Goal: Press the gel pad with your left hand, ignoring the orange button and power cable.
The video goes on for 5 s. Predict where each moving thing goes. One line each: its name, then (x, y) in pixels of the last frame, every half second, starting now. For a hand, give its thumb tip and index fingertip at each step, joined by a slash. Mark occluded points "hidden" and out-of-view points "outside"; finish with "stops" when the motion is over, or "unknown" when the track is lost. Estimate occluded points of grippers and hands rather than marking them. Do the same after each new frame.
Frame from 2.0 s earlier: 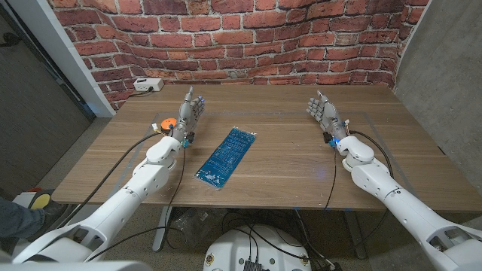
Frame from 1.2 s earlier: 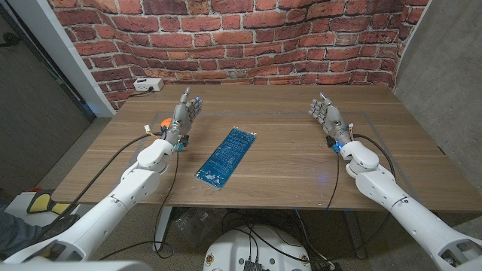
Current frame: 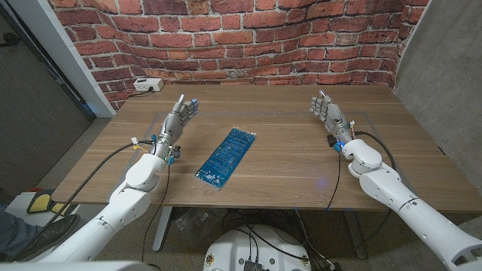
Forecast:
left robot hand: (183, 95)/(195, 100) (182, 99)/(194, 102) (188, 105)/(197, 106) (195, 109)/(200, 108) (209, 120)/(208, 109) (220, 128)/(213, 112) (229, 133)/(219, 115) (236, 138)/(224, 120) (242, 143)/(229, 126) (247, 148)/(234, 132) (248, 151)/(236, 138)

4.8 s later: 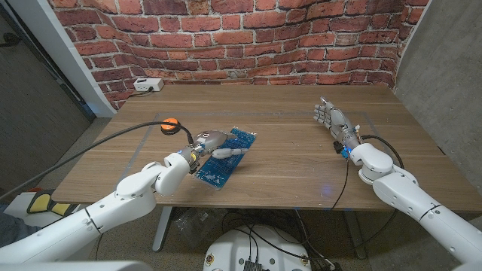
robot's left hand: (244, 143) (243, 146) (243, 147) (244, 149) (245, 151) (245, 154) stops

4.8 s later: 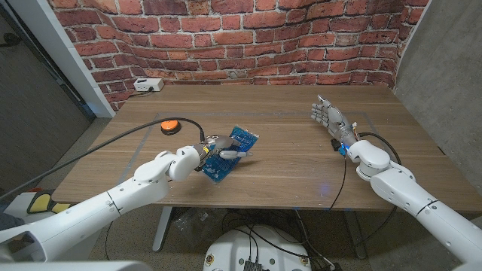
left robot hand: (252, 154)/(240, 143) (251, 155)/(237, 144) (250, 155)/(235, 144) (248, 151)/(234, 142) (247, 147)/(234, 138) (244, 138)/(232, 130) (239, 126)/(230, 123) (231, 112)/(227, 113) (220, 103)/(220, 106) (207, 93)/(213, 100) (197, 89)/(208, 97)

